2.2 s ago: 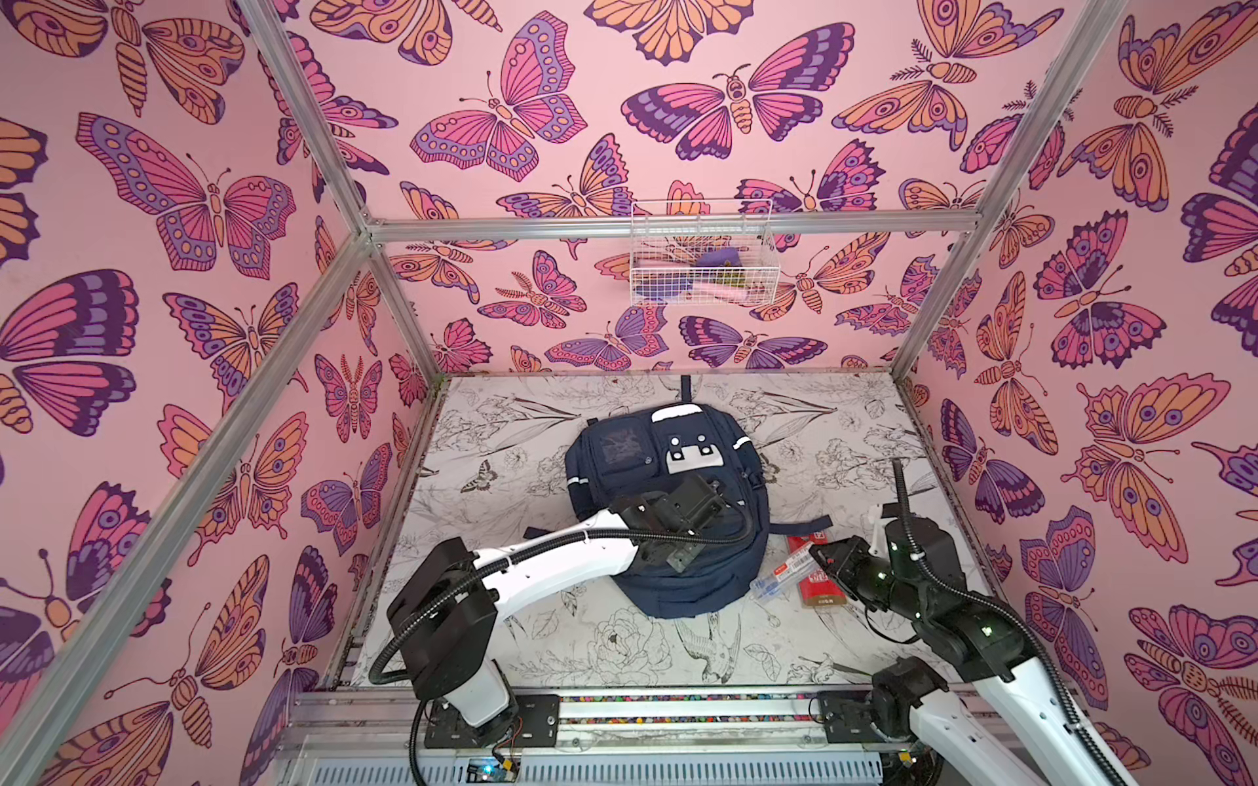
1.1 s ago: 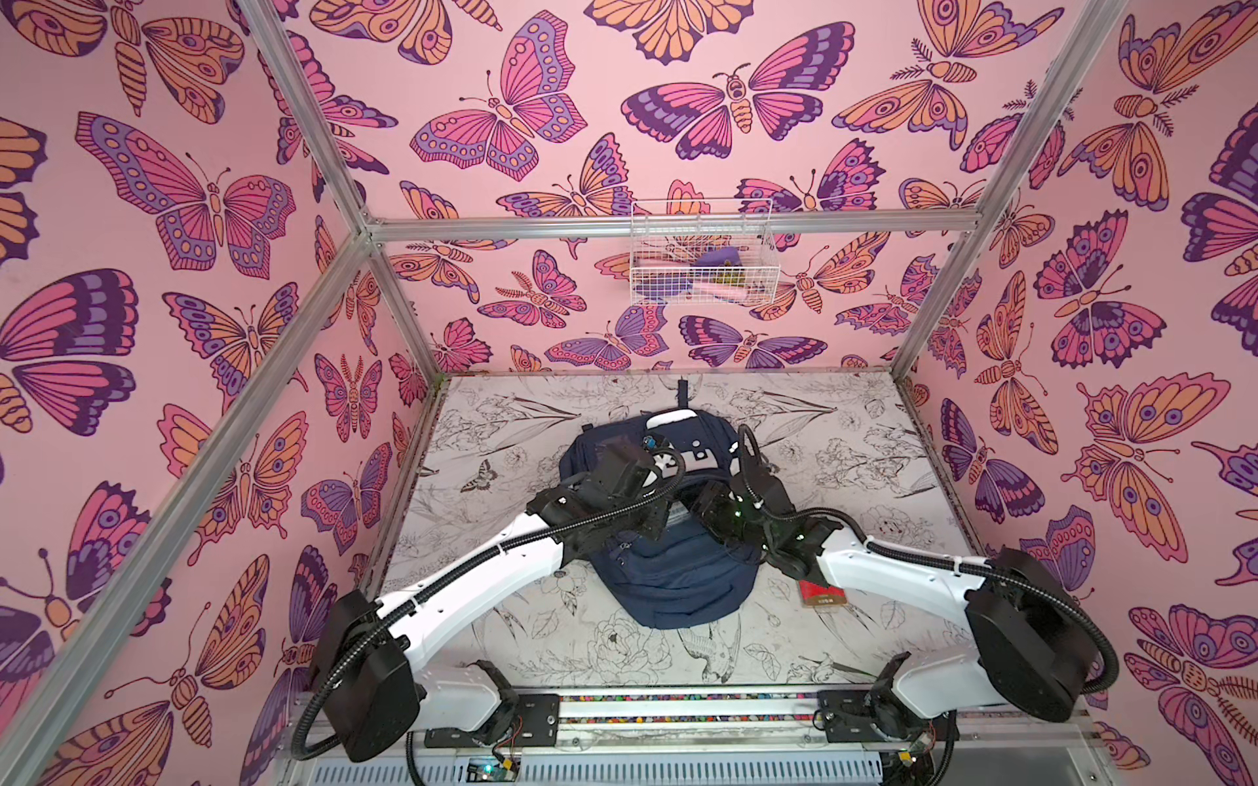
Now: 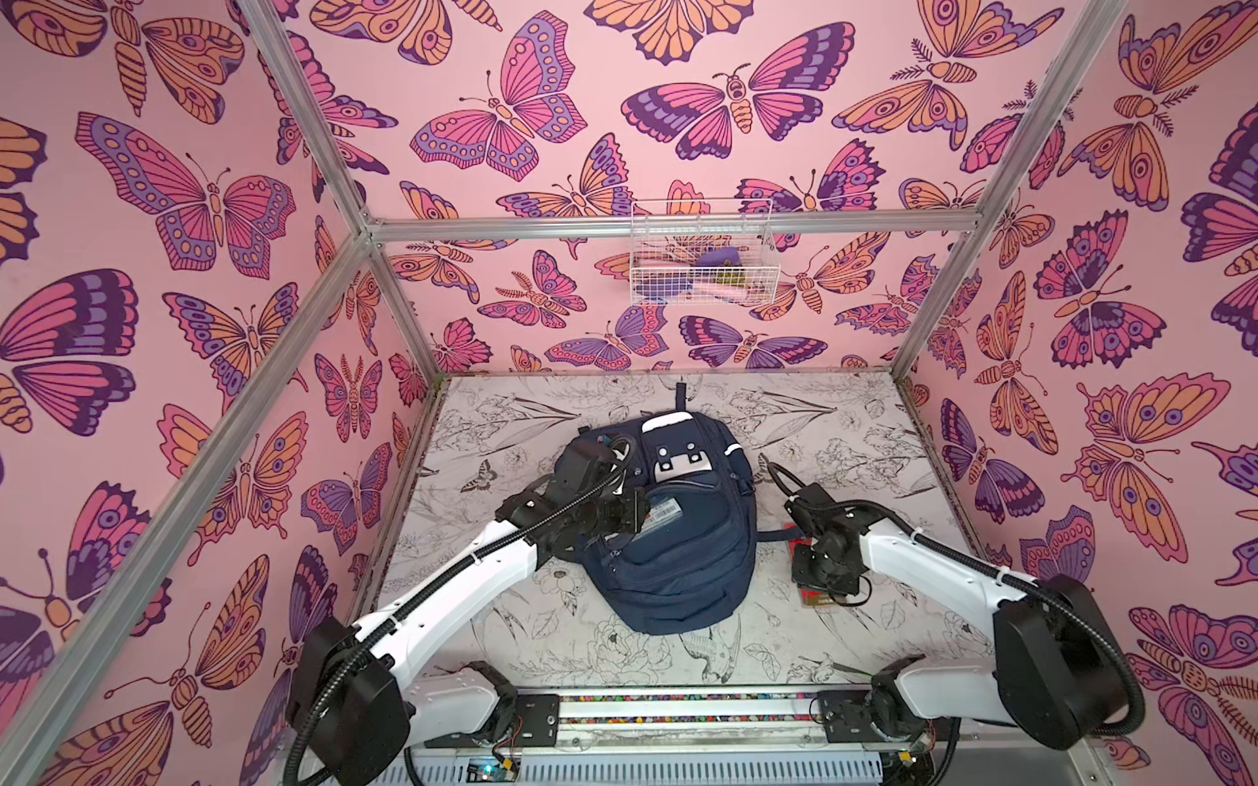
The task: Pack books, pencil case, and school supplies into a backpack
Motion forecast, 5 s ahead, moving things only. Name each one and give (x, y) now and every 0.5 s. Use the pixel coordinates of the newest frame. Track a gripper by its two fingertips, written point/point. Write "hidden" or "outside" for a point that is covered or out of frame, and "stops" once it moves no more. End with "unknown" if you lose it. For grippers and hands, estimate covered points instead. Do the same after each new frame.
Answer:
flat red box: (816, 570) (822, 566) (819, 523) (753, 472) (671, 484) (659, 491) (653, 487) (645, 482) (640, 480) (658, 483) (746, 519)
robot's left gripper: (647, 507)/(649, 507) (647, 507)/(648, 507) (646, 507)/(650, 507) (634, 472)/(665, 464) (650, 485)/(666, 472) (652, 480)/(653, 479) (616, 482)/(616, 482) (603, 472)/(603, 471) (600, 472)/(599, 471) (608, 487)/(608, 471) (659, 499)/(695, 505)
robot's right gripper: (803, 585)/(821, 589) (802, 585)/(805, 586) (836, 540)/(837, 540) (725, 531)/(726, 530) (689, 547)/(689, 546) (681, 553)/(683, 550) (695, 523)/(735, 520) (662, 510)/(677, 517) (658, 495)/(667, 500) (681, 494)/(682, 494) (813, 515)/(814, 516)

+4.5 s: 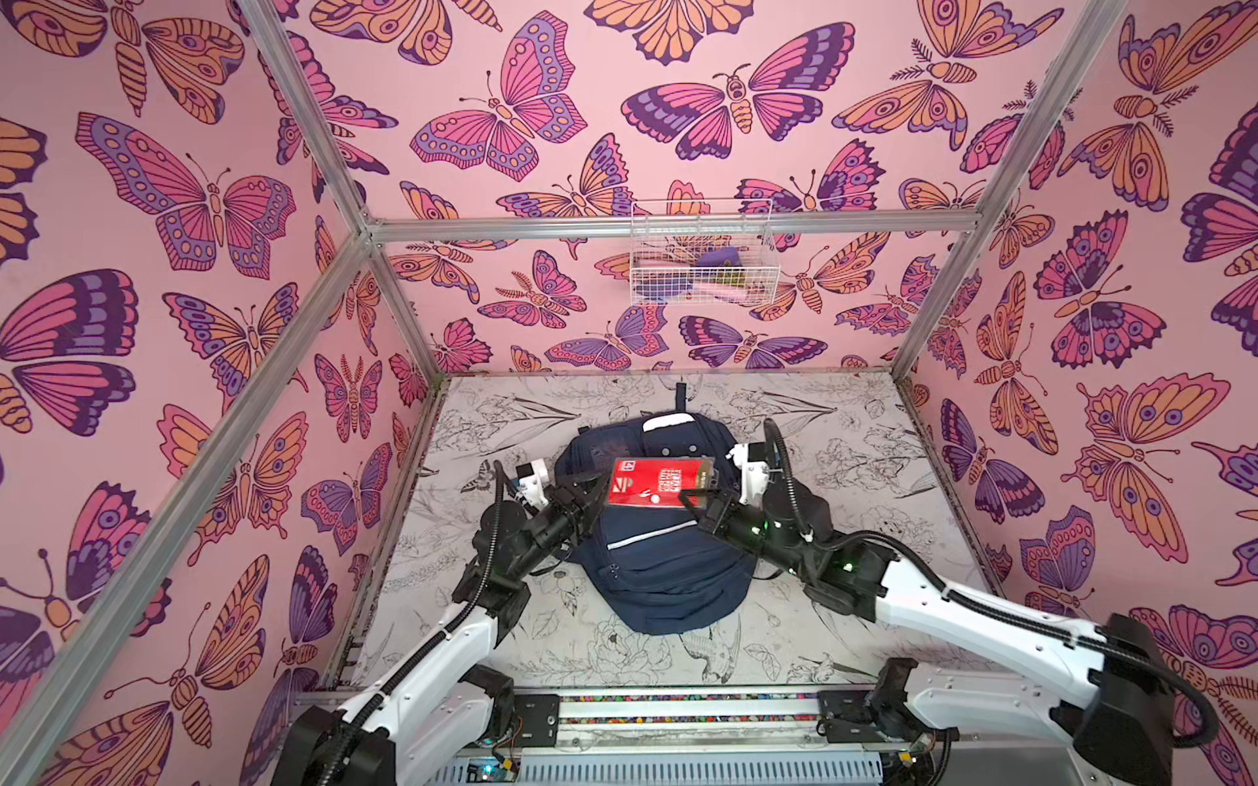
flat red box: (658, 483) (746, 519) (789, 547) (752, 548) (714, 534) (702, 529) (685, 527) (668, 525) (670, 527) (664, 529) hidden
robot's left gripper: (608, 487)/(608, 471) (659, 499)/(695, 505) (671, 533)/(707, 564) (670, 519)/(672, 521) (647, 512)/(649, 512) (652, 505)/(654, 505) (661, 511)/(663, 512) (663, 517)/(665, 517) (661, 523)/(663, 524) stops
robot's right gripper: (681, 494)/(682, 494) (813, 515)/(814, 516) (810, 558)/(811, 559) (775, 547)/(775, 548) (731, 525)/(732, 525) (721, 531)/(722, 532) (660, 523)/(661, 523) (667, 511)/(686, 519) (706, 512)/(714, 514) (687, 549)/(692, 550) (684, 513)/(691, 514)

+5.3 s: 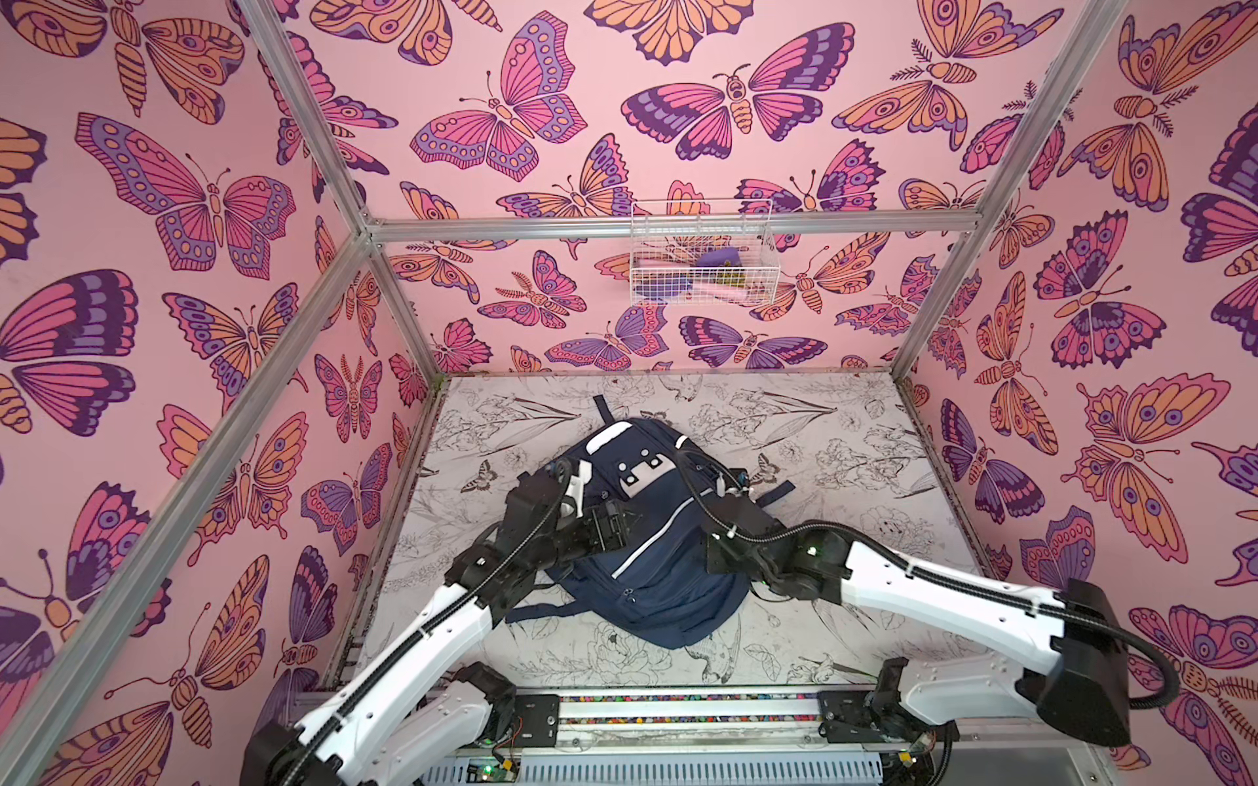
navy blue backpack: (637, 529) (637, 529) (637, 529) (641, 524) (651, 513) stops
robot's left gripper: (611, 525)/(645, 515) (616, 566)/(631, 549) (603, 581)/(621, 557) (622, 575)/(627, 567) (647, 545)/(648, 543) (651, 539)/(653, 537) (651, 539)/(652, 537) (634, 542)/(635, 540) (612, 525)/(614, 523) (589, 517)/(599, 502) (604, 552)/(617, 525)
robot's right gripper: (702, 539)/(720, 539) (686, 581)/(712, 574) (663, 583)/(692, 575) (656, 587)/(684, 580) (652, 585)/(676, 581) (656, 578)/(673, 578) (665, 576)/(667, 576) (699, 566)/(702, 566) (717, 540)/(720, 540) (689, 558)/(691, 558) (648, 566)/(651, 565)

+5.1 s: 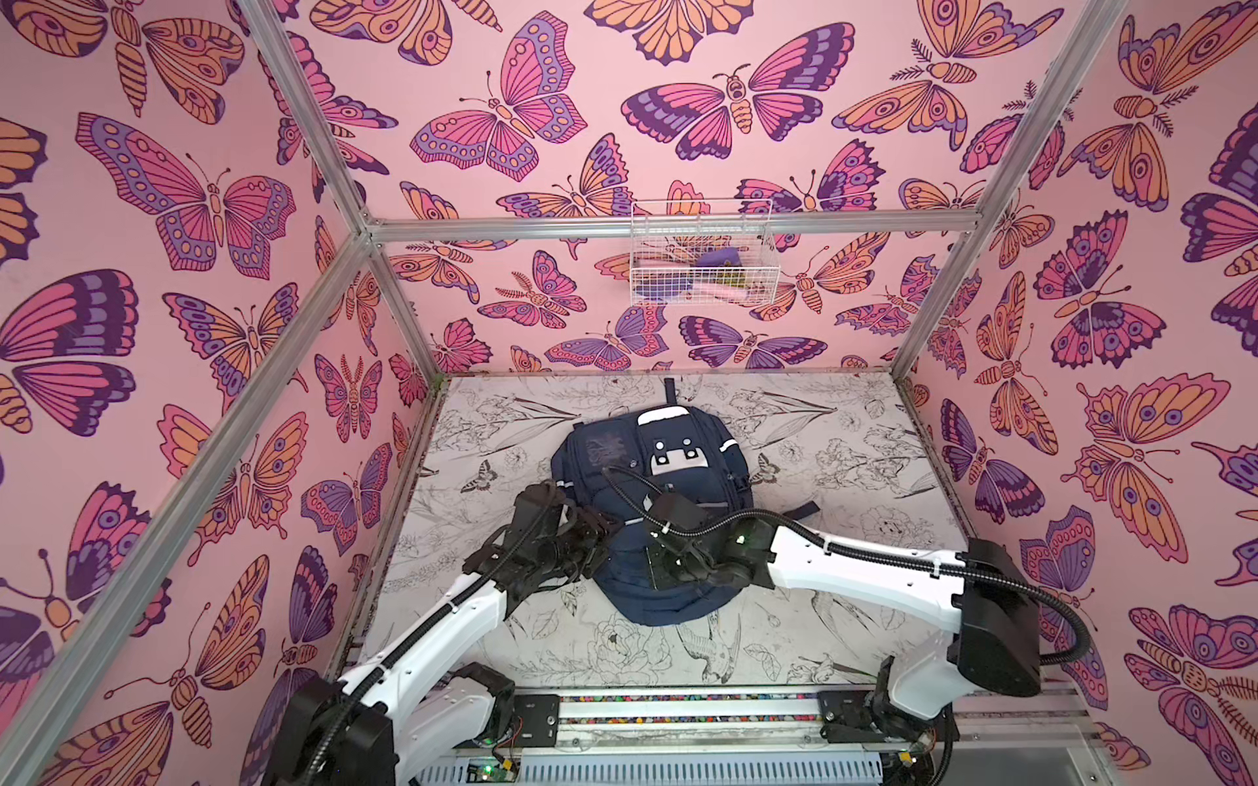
robot's left gripper: (612, 548)/(624, 523) (632, 535)/(633, 533) (615, 528)/(617, 526) (601, 514)/(603, 512) (597, 525)/(616, 502) (670, 548)/(692, 520) (691, 553)/(717, 513) (684, 548)/(699, 521) (673, 531)/(674, 530) (663, 536)/(664, 534) (654, 548)/(681, 531)
robot's right gripper: (647, 567)/(650, 567) (677, 556)/(680, 555) (749, 539)/(752, 539) (735, 514)/(737, 514) (756, 521)/(758, 522) (746, 537)/(748, 537) (744, 538)/(747, 539) (731, 542)/(734, 542) (735, 535)/(738, 536) (748, 522)/(750, 522) (750, 507)/(776, 508)

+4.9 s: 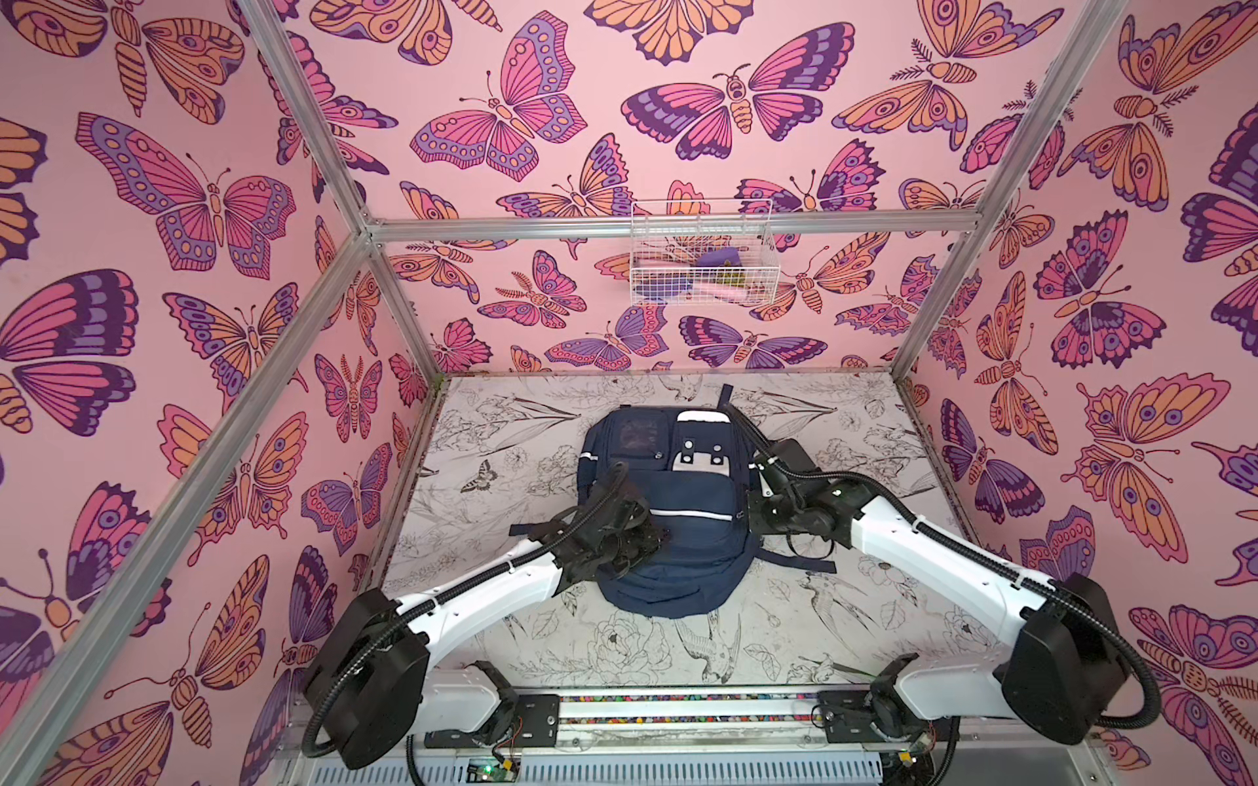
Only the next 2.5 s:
robot's left gripper: (662, 541)/(672, 534) (564, 474)/(617, 465) (435, 533)/(486, 511) (479, 498)/(526, 489) (492, 484)/(539, 481) (489, 484)/(536, 480)
robot's right gripper: (745, 515)/(758, 515) (810, 486)/(863, 492) (882, 518)/(940, 543) (824, 475)/(873, 480) (815, 477)/(862, 481) (815, 477)/(861, 480)

